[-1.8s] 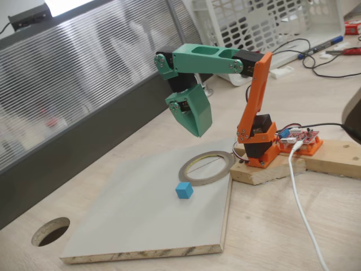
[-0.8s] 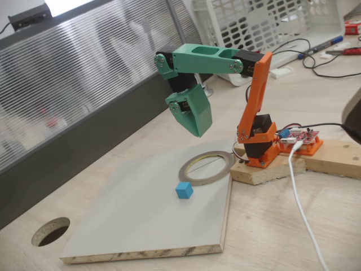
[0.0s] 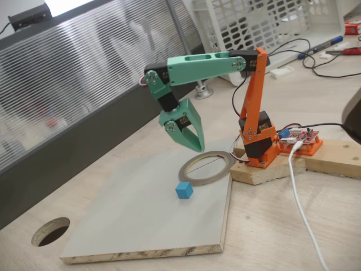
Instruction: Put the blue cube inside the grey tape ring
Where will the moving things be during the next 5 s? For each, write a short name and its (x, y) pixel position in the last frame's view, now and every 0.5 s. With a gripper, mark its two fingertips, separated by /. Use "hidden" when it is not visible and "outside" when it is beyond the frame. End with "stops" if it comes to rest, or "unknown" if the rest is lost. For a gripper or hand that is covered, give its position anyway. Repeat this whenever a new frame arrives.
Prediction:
gripper: (209, 156)/(209, 155) (209, 159)/(209, 158) (193, 180)/(193, 179) (193, 181)/(193, 181) (195, 186)/(195, 185) (194, 186)/(194, 186) (185, 185)/(185, 170) (187, 170)/(187, 141) (187, 170)/(187, 141) (193, 179)/(191, 147) (197, 184)/(193, 151)

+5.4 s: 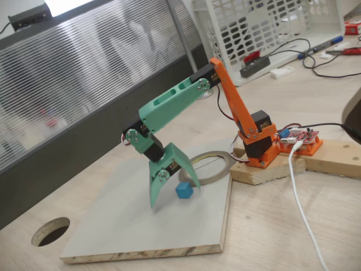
blue cube: (184, 190) (183, 191) (180, 191) (173, 183) (163, 160) (165, 144) (184, 142) (202, 159) (206, 164) stops
gripper: (198, 188)/(194, 154) (198, 194)/(194, 163) (190, 203)/(190, 196) (182, 198)/(182, 194) (161, 168)/(162, 165) (159, 157)/(162, 154) (174, 147)/(178, 144) (201, 168)/(204, 164) (204, 172)/(207, 169) stops

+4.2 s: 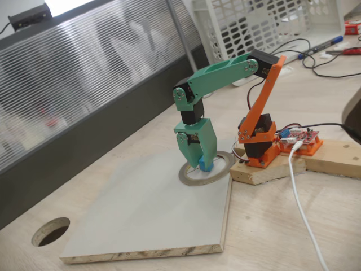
gripper: (204, 173)/(207, 169) (204, 172)/(207, 169) (204, 172)/(207, 169) (204, 172)/(208, 168) (202, 167)/(224, 143) (204, 161)/(232, 131) (194, 127)/(224, 98) (195, 127)/(224, 98) (198, 130)/(223, 104) (202, 137)/(204, 136) (202, 137)/(203, 136)

